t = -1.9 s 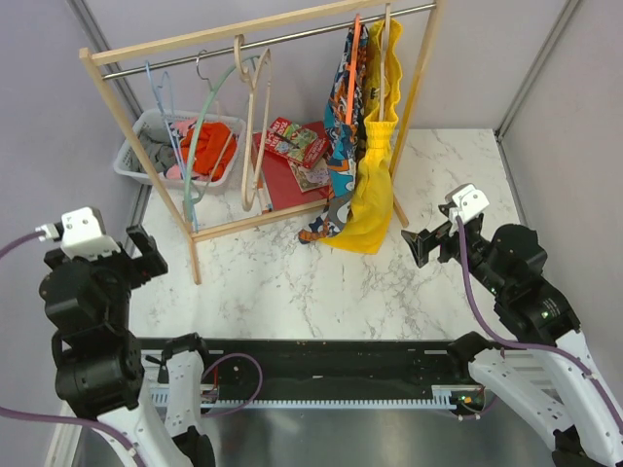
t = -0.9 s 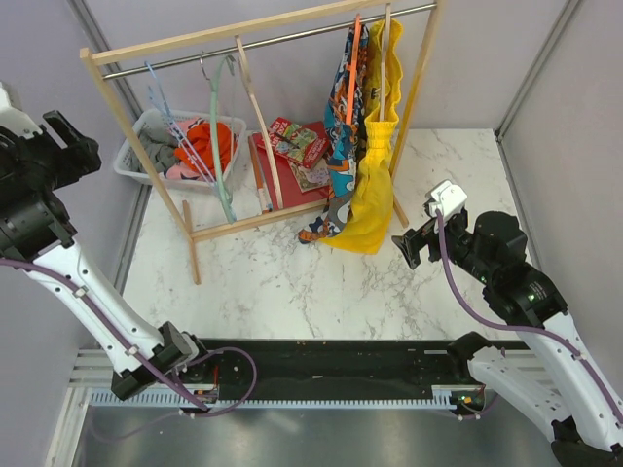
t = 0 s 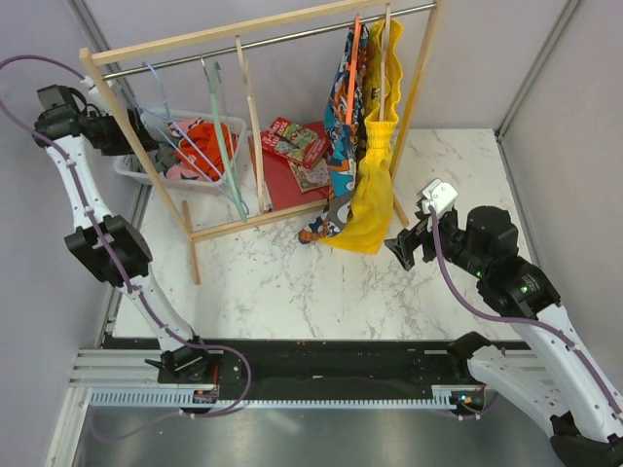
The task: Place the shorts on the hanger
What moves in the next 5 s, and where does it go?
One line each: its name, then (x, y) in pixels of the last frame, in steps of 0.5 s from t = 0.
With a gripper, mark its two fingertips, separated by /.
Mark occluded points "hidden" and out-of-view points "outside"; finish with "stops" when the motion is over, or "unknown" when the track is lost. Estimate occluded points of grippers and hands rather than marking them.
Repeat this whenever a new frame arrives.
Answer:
orange shorts: (208, 149) (208, 149) (207, 150) (205, 147) (193, 135) (168, 125) (137, 125) (103, 144) (103, 199) (230, 227) (285, 274)
light blue wire hanger: (187, 141) (183, 139) (188, 140) (189, 140) (196, 145) (226, 169) (258, 200) (270, 210) stops
mint green hanger: (223, 134) (222, 136) (228, 134) (228, 133) (237, 128) (237, 126) (223, 132) (223, 133) (223, 134) (219, 130) (226, 127)
beige hanger: (253, 125) (252, 126) (260, 124) (259, 124) (261, 124) (266, 124) (261, 122) (262, 120) (265, 128) (261, 122) (263, 123)
robot's left gripper: (135, 148)/(157, 146) (182, 148)/(201, 150) (194, 148)/(214, 151) (206, 156)/(206, 156) (152, 97)/(152, 97) (104, 78)/(104, 78) (61, 58)/(61, 58) (1, 48)/(1, 48) (14, 76)/(14, 76) (194, 167)/(194, 167) (273, 183)/(273, 183)
robot's right gripper: (387, 240)/(415, 214) (384, 241)/(412, 216) (383, 249)/(410, 224) (385, 251)/(411, 226) (385, 251)/(412, 226) (385, 247)/(412, 221) (384, 243)/(411, 216) stops

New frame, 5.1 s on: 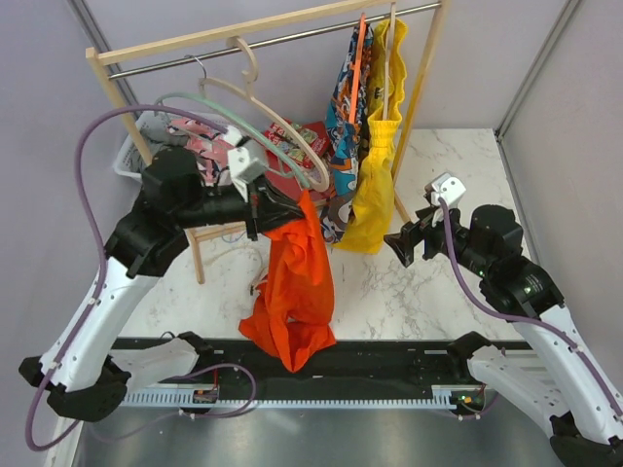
orange shorts: (292, 290) (312, 314) (337, 319) (341, 319) (341, 319) (344, 319) (350, 324) (351, 331) (351, 331) (353, 317) (354, 269)
mint green hanger: (230, 126) (214, 120) (229, 119) (212, 125) (224, 128) (219, 134) (218, 135) (220, 134) (216, 134) (219, 124) (214, 122)
beige hanger: (265, 124) (258, 118) (262, 116) (261, 118) (259, 122) (260, 123) (261, 123) (261, 123) (261, 114) (261, 123) (251, 117)
robot's left gripper: (307, 209)/(307, 209) (369, 312)/(368, 320) (297, 270)/(299, 307) (261, 277)/(270, 305) (255, 275)/(266, 304) (257, 276)/(268, 305) (295, 268)/(293, 305) (353, 258)/(343, 292) (343, 279)/(333, 295) (329, 253)/(329, 253) (299, 205)/(299, 205)
robot's right gripper: (386, 235)/(416, 213) (408, 232)/(443, 213) (376, 276)/(390, 249) (342, 275)/(353, 251) (324, 274)/(332, 263) (353, 267)/(353, 267) (396, 300)/(396, 300) (405, 317)/(405, 317) (405, 320)/(405, 320) (396, 281)/(396, 281) (405, 195)/(405, 195)

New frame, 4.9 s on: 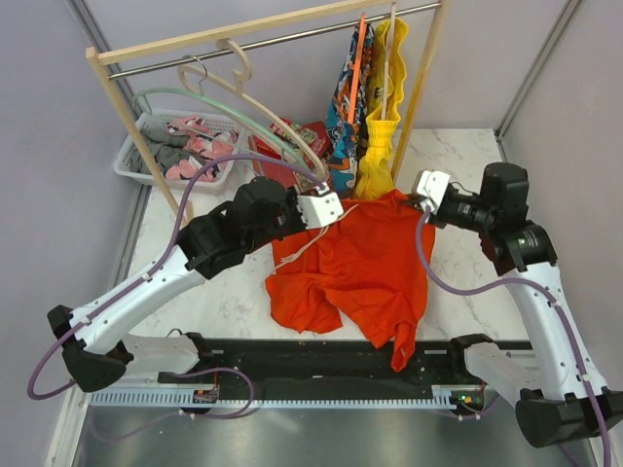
orange shorts: (352, 267) (363, 287) (357, 291) stops
light blue wire hanger: (270, 210) (270, 210) (270, 210) (270, 210) (270, 210) (270, 210) (270, 210) (270, 210) (267, 205) (264, 224) (275, 250)
mint green hanger: (213, 123) (220, 120) (218, 120) (219, 121) (219, 123) (220, 127) (221, 130) (220, 132) (222, 133) (220, 135) (215, 137)
robot's left gripper: (301, 204)/(301, 204) (295, 280)/(295, 310) (247, 224)/(251, 248) (251, 218)/(249, 238) (242, 241)/(241, 259) (238, 234)/(239, 249) (235, 226)/(236, 241) (233, 242)/(234, 247) (230, 233)/(230, 233) (225, 245)/(225, 245) (232, 262)/(232, 262)
robot's right gripper: (404, 198)/(404, 198) (396, 270)/(396, 270) (396, 295)/(396, 295) (396, 289)/(396, 289) (403, 298)/(399, 283) (411, 312)/(402, 275) (413, 310)/(408, 269) (414, 306)/(413, 265) (415, 291)/(422, 249) (413, 288)/(425, 244) (411, 286)/(422, 239)

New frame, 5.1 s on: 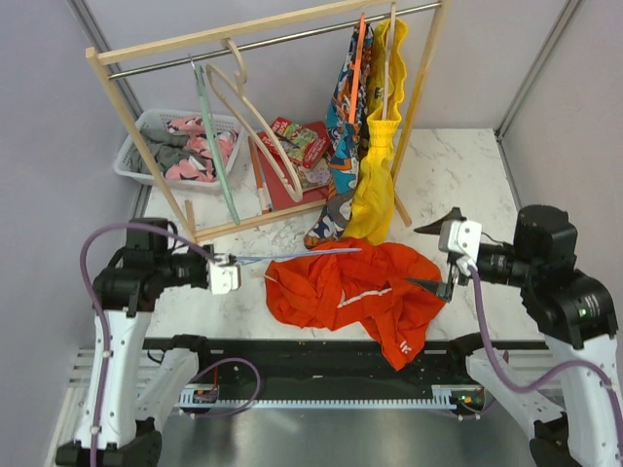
light blue wire hanger: (278, 257) (321, 271) (344, 270) (361, 266) (374, 270) (398, 285) (412, 302) (409, 300) (400, 292) (391, 287) (392, 286)
beige hanger: (255, 124) (253, 125) (251, 125) (248, 125) (246, 127) stops
robot's left gripper: (236, 259)/(236, 259) (281, 278)/(281, 278) (331, 258)/(331, 258) (359, 241)/(359, 241) (353, 257)/(353, 258) (304, 287)/(298, 317) (325, 304)/(315, 329) (318, 309)/(317, 310) (322, 284)/(322, 284) (321, 281)/(321, 281) (307, 279)/(307, 279)
robot's right gripper: (405, 276)/(414, 230) (394, 263)/(402, 221) (394, 288)/(392, 245) (366, 265)/(365, 238) (356, 263)/(356, 263) (391, 283)/(391, 283) (404, 305)/(404, 305) (400, 302)/(400, 302) (387, 291)/(387, 291) (366, 278)/(366, 278) (387, 285)/(387, 285)

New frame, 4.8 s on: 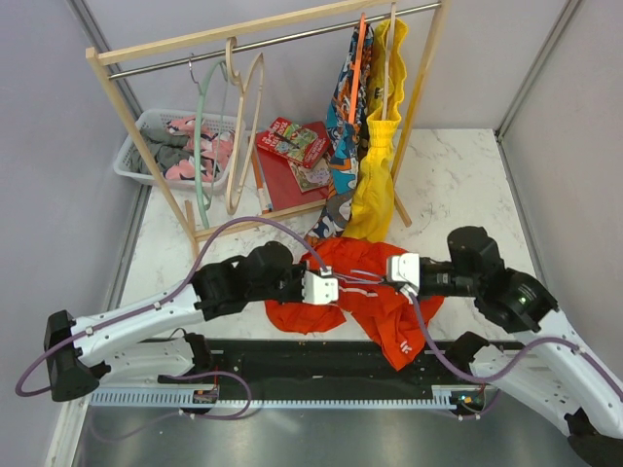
orange shorts: (356, 292) (354, 293) (352, 293) (352, 295) (351, 296) (346, 295) (344, 295) stops
light blue wire hanger: (390, 285) (394, 287) (378, 285) (363, 287) (354, 291) (343, 267) (343, 251) (337, 248) (331, 254) stops
robot's left gripper: (313, 281)/(313, 281) (306, 276)/(306, 276) (308, 279)/(308, 279) (301, 269)/(302, 293) (311, 283)/(311, 289) (305, 278)/(305, 278) (305, 270)/(305, 270) (301, 270)/(301, 270) (293, 271)/(293, 271) (286, 278)/(286, 278) (288, 276)/(288, 276)
robot's right gripper: (380, 280)/(380, 280) (380, 283)/(380, 283) (358, 275)/(358, 275) (339, 281)/(339, 281) (336, 285)/(336, 285) (371, 284)/(379, 242) (374, 302)/(377, 274) (372, 295)/(376, 274) (406, 264)/(406, 264) (418, 248)/(418, 248) (419, 241)/(419, 241)

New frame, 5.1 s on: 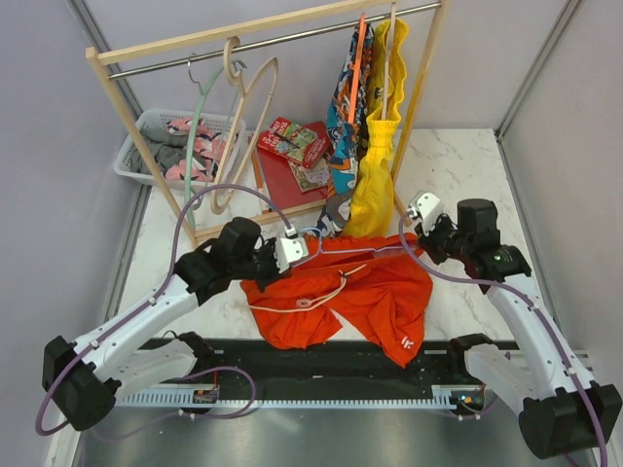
orange shorts: (341, 291) (346, 292) (347, 293) (348, 295) (351, 296) (337, 266) (336, 228) (311, 195) (302, 176) (304, 166) (306, 169)
light blue wire hanger: (333, 257) (356, 255) (354, 255) (354, 258) (351, 254) (335, 205) (331, 159) (311, 117) (314, 94) (319, 84) (327, 86)
robot's left gripper: (289, 273)/(289, 273) (315, 266)/(315, 266) (312, 264)/(312, 264) (308, 266)/(308, 267) (279, 261)/(282, 279) (250, 219)/(263, 247) (225, 211)/(245, 238) (223, 212)/(244, 237) (222, 216)/(243, 242) (223, 220)/(244, 246) (221, 221)/(243, 245)
robot's right gripper: (420, 241)/(420, 241) (410, 250)/(418, 236) (374, 262)/(376, 237) (348, 255)/(348, 255) (357, 253)/(357, 253) (343, 199)/(343, 199) (344, 144)/(344, 144) (313, 109)/(313, 109) (315, 90)/(315, 90) (320, 83)/(320, 83) (330, 81)/(330, 81)

